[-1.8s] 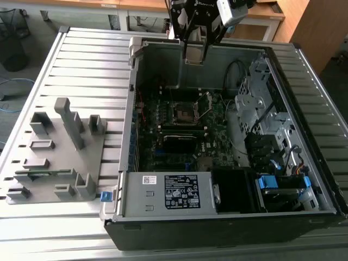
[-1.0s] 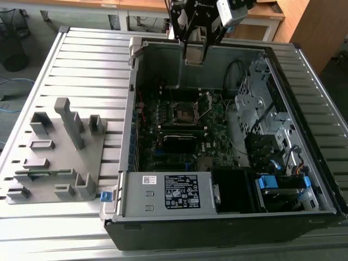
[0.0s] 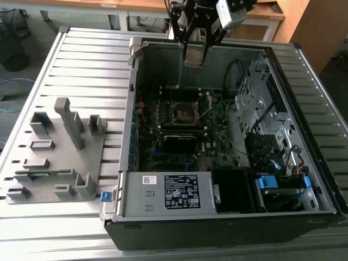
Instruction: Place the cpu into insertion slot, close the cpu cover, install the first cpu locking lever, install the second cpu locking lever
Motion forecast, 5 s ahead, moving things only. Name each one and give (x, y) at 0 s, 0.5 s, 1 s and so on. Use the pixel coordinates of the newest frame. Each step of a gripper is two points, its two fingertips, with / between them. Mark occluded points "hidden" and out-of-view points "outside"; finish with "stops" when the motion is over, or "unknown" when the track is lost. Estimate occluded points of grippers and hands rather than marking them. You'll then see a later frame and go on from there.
square silver CPU: (194, 58) (194, 59) (193, 60) (193, 61) (193, 64) (193, 66) (192, 68) (192, 70) stops
black two-finger gripper: (184, 59)/(204, 61) (184, 60)/(204, 62) (184, 62)/(203, 63) (183, 63)/(203, 65) (183, 65)/(203, 67) (183, 67)/(202, 69) (182, 69)/(202, 71) (182, 72)/(202, 73) stops

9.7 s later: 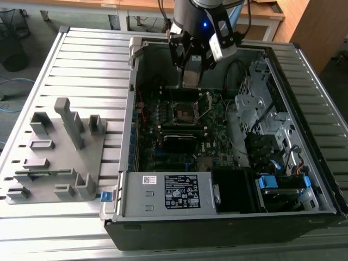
square silver CPU: (191, 79) (191, 80) (191, 81) (190, 82) (190, 83) (190, 85) (190, 87) (190, 88) (190, 89) (190, 90) (189, 92)
black two-finger gripper: (182, 80)/(200, 82) (182, 81)/(200, 83) (182, 82)/(200, 84) (182, 83)/(200, 85) (182, 84)/(200, 85) (181, 86)/(199, 87) (181, 88)/(199, 89) (181, 89)/(199, 90) (181, 90)/(198, 91) (181, 90)/(198, 92) (181, 93)/(198, 94)

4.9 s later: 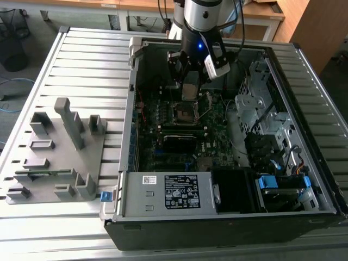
black two-finger gripper: (181, 92)/(198, 94) (181, 93)/(198, 95) (181, 94)/(198, 96) (181, 94)/(198, 97) (181, 94)/(198, 98) (182, 94)/(198, 99) (182, 94)/(198, 99) (182, 95)/(198, 100) (182, 95)/(197, 102) stops

